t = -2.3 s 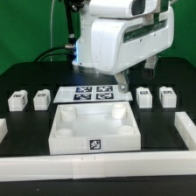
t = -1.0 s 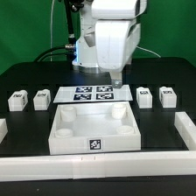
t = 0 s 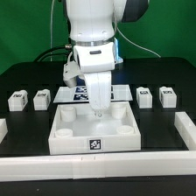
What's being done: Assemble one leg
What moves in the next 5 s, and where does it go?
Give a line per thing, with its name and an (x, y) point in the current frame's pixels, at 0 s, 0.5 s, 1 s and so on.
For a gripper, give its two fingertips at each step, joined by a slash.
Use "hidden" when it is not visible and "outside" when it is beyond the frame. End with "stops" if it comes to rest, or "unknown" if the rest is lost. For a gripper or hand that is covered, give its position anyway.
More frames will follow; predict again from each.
white square tabletop: (95, 128) (95, 128) (99, 129) (102, 131) (130, 135) (141, 137) stops
gripper: (99, 116)/(96, 102) (98, 111)/(97, 106) (97, 109)/(97, 108) (98, 109)/(97, 108) (130, 117)/(130, 116) (138, 118)/(138, 117) (139, 121)/(137, 115) (139, 125)/(135, 111) (139, 125)/(135, 111) (151, 89)/(155, 80) (150, 87)/(170, 79)

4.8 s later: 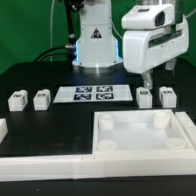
white table leg with tags: (168, 97) (168, 97) (168, 97) (168, 97) (168, 97) (168, 97) (168, 97) (169, 94) (170, 92) (171, 80) (171, 60)
gripper: (153, 87)/(167, 78) (153, 87)/(181, 82) (155, 86)/(184, 83) (158, 88)/(187, 86) (157, 89)/(185, 88) (161, 94)/(188, 95) (160, 97)/(185, 98) (167, 98)/(179, 98) (167, 98)/(179, 98) (161, 74)/(175, 73) (164, 60)/(179, 59)

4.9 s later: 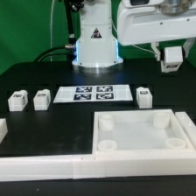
white table leg with tags: (172, 59) (167, 58) (164, 48) (170, 69) (180, 90) (180, 100) (177, 113) (178, 116) (179, 116) (177, 123) (177, 123)
gripper: (164, 60)/(179, 58) (156, 56)/(172, 53) (152, 38)/(170, 36) (172, 79)/(189, 76) (174, 88)/(191, 86) (166, 95)/(185, 93) (167, 106)/(185, 105) (168, 108)/(186, 106) (169, 109)/(187, 107) (167, 117)/(185, 115) (165, 119)/(187, 117)

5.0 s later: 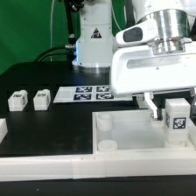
white square tabletop: (141, 136) (141, 136) (141, 136) (141, 136) (142, 136) (142, 136) (143, 136) (145, 136) stops
white table leg with tags: (177, 123) (177, 123) (177, 123) (177, 123) (177, 123) (176, 123) (176, 123) (179, 124) stops
gripper: (165, 119)/(187, 117) (156, 120)/(194, 116) (158, 111)/outside (158, 115)/outside (158, 114)/outside (164, 116)/(188, 112) (167, 115)/(185, 115) (173, 112)/(181, 119) (172, 109)/(186, 123) (169, 111)/outside (155, 120)/outside

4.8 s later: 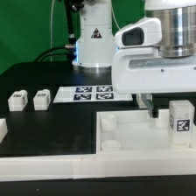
gripper: (160, 116)/outside (159, 119)/(193, 117) (169, 117)/(185, 121) (171, 116)/(174, 123) (169, 116)/(190, 125) (162, 120)/outside (165, 120)/outside (171, 119)/(188, 122) (173, 117)/(177, 125) (171, 111)/outside (158, 118)/outside

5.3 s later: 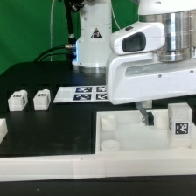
white square tabletop: (145, 137) (144, 136) (144, 136) (145, 137) (145, 137) (145, 137) (145, 137) (145, 135) (144, 133) (142, 133) (141, 136)
white table leg with tags: (180, 126) (175, 126) (177, 126) (180, 127) (181, 127) (181, 127) (179, 126) (179, 127) (180, 127) (177, 126) (175, 126)
gripper: (154, 123)/(194, 118) (166, 120)/(184, 122) (175, 119)/(182, 126) (177, 119)/(179, 126) (166, 117)/outside (158, 123)/outside (165, 123)/(189, 122) (170, 122)/(185, 127) (180, 119)/(180, 128) (177, 119)/(173, 128) (177, 112)/(172, 131)

